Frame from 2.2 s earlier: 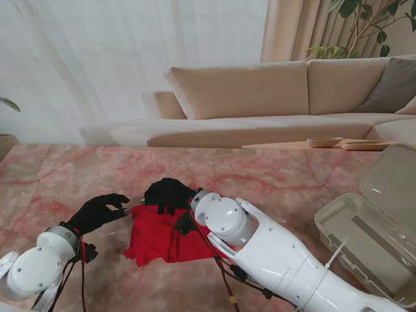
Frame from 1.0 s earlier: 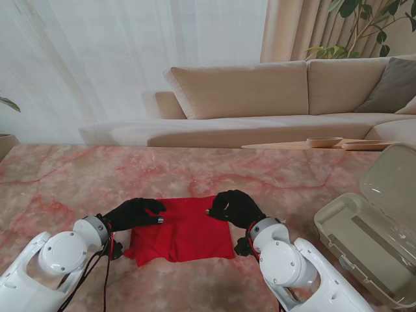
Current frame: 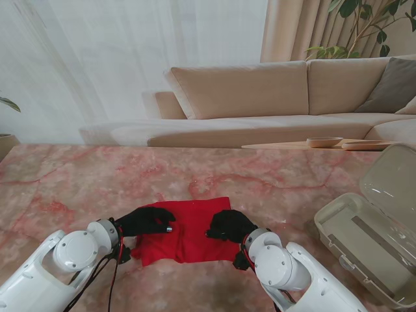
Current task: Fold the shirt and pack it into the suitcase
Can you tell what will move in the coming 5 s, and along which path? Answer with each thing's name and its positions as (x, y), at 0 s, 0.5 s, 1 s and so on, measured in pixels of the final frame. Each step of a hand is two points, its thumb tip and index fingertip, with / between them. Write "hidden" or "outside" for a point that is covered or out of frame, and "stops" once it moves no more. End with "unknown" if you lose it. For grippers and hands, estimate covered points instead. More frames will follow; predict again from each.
left hand: (170, 229)/(175, 220) (174, 220)/(178, 211) (175, 211)/(178, 201) (165, 215)/(168, 204) (160, 224)/(163, 214) (160, 227)/(163, 217) (161, 228)/(163, 218) (162, 228)/(164, 218) (159, 228)/(161, 218) (152, 228)/(155, 218) (160, 230)/(163, 220)
right hand: (206, 234)/(212, 229) (218, 223)/(225, 219) (231, 214)/(240, 211) (236, 222)/(248, 219) (234, 232)/(246, 228) (231, 236)/(243, 230) (230, 235)/(240, 228) (230, 235)/(237, 227) (229, 233)/(234, 224) (227, 231)/(232, 222) (222, 226)/(227, 216)

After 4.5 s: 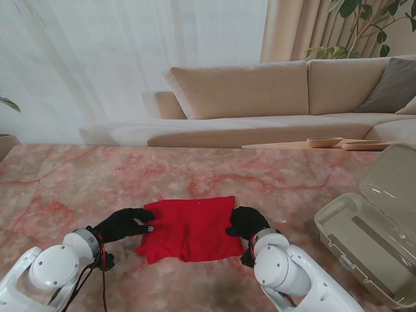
left hand: (152, 228)/(155, 218) (160, 230)/(163, 220) (168, 231)/(172, 222) (175, 233)/(180, 224) (181, 233)/(184, 224) (180, 233)/(183, 224) (179, 233)/(182, 224) (173, 233)/(176, 223) (166, 230)/(170, 221) (169, 219)/(173, 211) (177, 205)/(181, 195)
right hand: (227, 231)/(232, 222) (222, 226)/(227, 216) (217, 220)/(222, 211) (210, 216)/(214, 206) (194, 217)/(198, 207) (181, 223)/(184, 212) (173, 226)/(176, 216) (170, 221)/(174, 217) (171, 214)/(177, 214) (177, 221)/(183, 219) (186, 235)/(192, 230)

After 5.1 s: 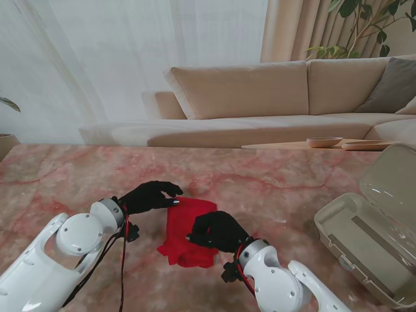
red shirt: (190, 233) (190, 233) (190, 234) (190, 234) (189, 236) (186, 241) (187, 246) (188, 248) (188, 248) (188, 252) (187, 260)
left hand: (178, 202)/(182, 193) (185, 202)/(189, 194) (192, 202)/(195, 195) (188, 207)/(192, 200) (173, 220)/(178, 211) (164, 236)/(169, 226) (157, 244)/(160, 236) (162, 236)/(164, 228) (174, 235)/(177, 227) (176, 246)/(180, 240) (174, 258)/(178, 251)
right hand: (187, 237)/(194, 231) (185, 242)/(191, 235) (183, 246)/(189, 239) (185, 247)/(190, 239) (191, 244)/(196, 235) (198, 239)/(201, 229) (204, 233)/(207, 225) (200, 232)/(204, 225) (196, 241)/(200, 233) (198, 250)/(202, 242) (201, 260)/(206, 252)

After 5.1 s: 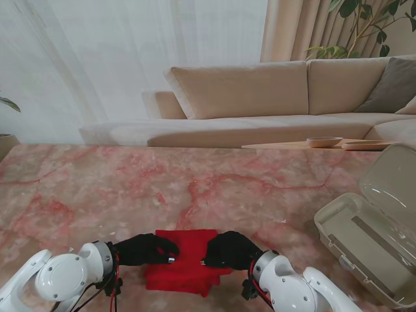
small beige plastic suitcase: (385, 226) (385, 226) (385, 226) (385, 226) (385, 226) (385, 226) (384, 226) (379, 221) (362, 205) (333, 185) (298, 170)
left hand: (174, 260)/(178, 253) (168, 234)/(173, 225) (166, 215)/(170, 205) (165, 208)/(168, 198) (166, 208)/(169, 198) (167, 209)/(170, 200) (167, 210)/(169, 201) (167, 212)/(168, 202) (165, 212)/(167, 203) (163, 213)/(164, 204) (159, 214)/(161, 205)
right hand: (202, 262)/(207, 254) (226, 233)/(233, 226) (279, 224)/(291, 208) (311, 228)/(327, 210) (318, 238)/(335, 221) (318, 242)/(331, 228) (319, 244)/(327, 230) (317, 245)/(321, 228) (302, 237)/(303, 220) (278, 225)/(277, 209) (254, 218)/(251, 202)

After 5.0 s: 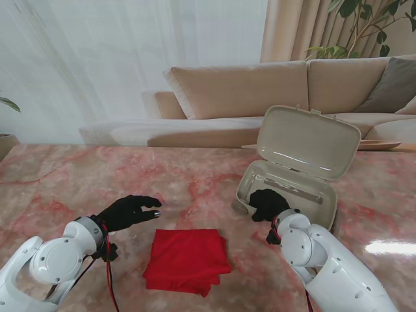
small beige plastic suitcase: (298, 170) (272, 161) (244, 156) (225, 157) (212, 157) (203, 157) (197, 157) stops
left hand: (159, 214)/(161, 205) (157, 214)/(159, 206) (154, 216)/(155, 207) (153, 216)/(154, 207) (153, 217)/(153, 208) (151, 217)/(153, 209) (150, 218)/(151, 209) (149, 218)/(150, 210) (149, 218)/(150, 210) (149, 217)/(151, 208) (153, 214)/(155, 205)
right hand: (254, 218)/(251, 202) (236, 211)/(232, 195) (215, 208)/(210, 193) (199, 213)/(193, 197) (186, 214)/(180, 200) (176, 216)/(171, 201) (169, 216)/(164, 201) (166, 215)/(162, 201) (164, 211)/(161, 201) (167, 205)/(166, 196) (170, 192)/(173, 181)

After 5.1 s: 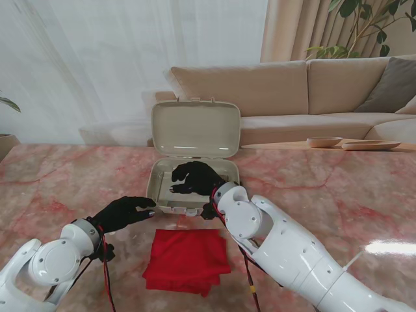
left hand: (154, 213)/(155, 204) (162, 215)/(164, 205) (167, 225)/(170, 213) (169, 236)/(172, 222) (174, 247)/(175, 226) (177, 251)/(178, 226) (178, 252)/(179, 225) (178, 257)/(180, 227) (178, 261)/(182, 228) (176, 265)/(184, 230) (173, 265)/(183, 234)
right hand: (171, 189)/(174, 179) (185, 198)/(188, 184) (201, 228)/(205, 211) (196, 243)/(201, 226) (193, 251)/(197, 229) (192, 255)/(196, 231) (191, 254)/(197, 230) (190, 256)/(195, 230) (192, 259)/(196, 231) (193, 260)/(196, 231) (195, 260)/(197, 231)

